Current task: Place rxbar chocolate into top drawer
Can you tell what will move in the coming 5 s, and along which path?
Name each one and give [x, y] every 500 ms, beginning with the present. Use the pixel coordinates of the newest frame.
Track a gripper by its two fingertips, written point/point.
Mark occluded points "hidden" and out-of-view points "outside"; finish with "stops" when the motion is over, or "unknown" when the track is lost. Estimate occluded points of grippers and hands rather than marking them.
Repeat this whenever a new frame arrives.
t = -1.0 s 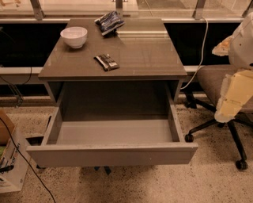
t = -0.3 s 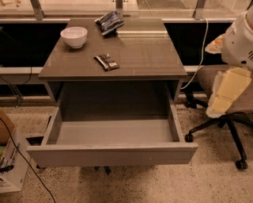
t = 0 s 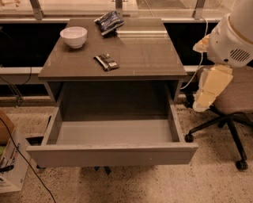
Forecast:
robot gripper: [198, 109]/[194, 49] [182, 100]/[180, 47] [174, 95]/[172, 45] [160, 92]/[163, 47] [147, 89]/[155, 50] [132, 83]/[142, 50] [124, 79]/[135, 49] [118, 77]/[130, 48] [113, 78]/[125, 49] [104, 74]/[116, 46] [98, 70]/[112, 45]

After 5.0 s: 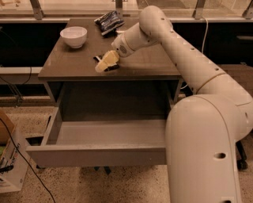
black rxbar chocolate bar: [107, 62] [107, 62] [106, 61] [106, 59] [110, 61] [121, 72] [133, 86] [135, 101] [133, 109] [137, 118] [138, 122]
robot gripper: [98, 70]/[112, 45] [99, 66]/[109, 48] [101, 63]/[106, 54] [102, 61]/[106, 52] [106, 62]/[109, 54] [117, 73]/[120, 64] [128, 88]/[132, 78] [132, 103]/[135, 93] [131, 111]/[133, 101] [133, 119]/[135, 111] [134, 123]/[136, 115]

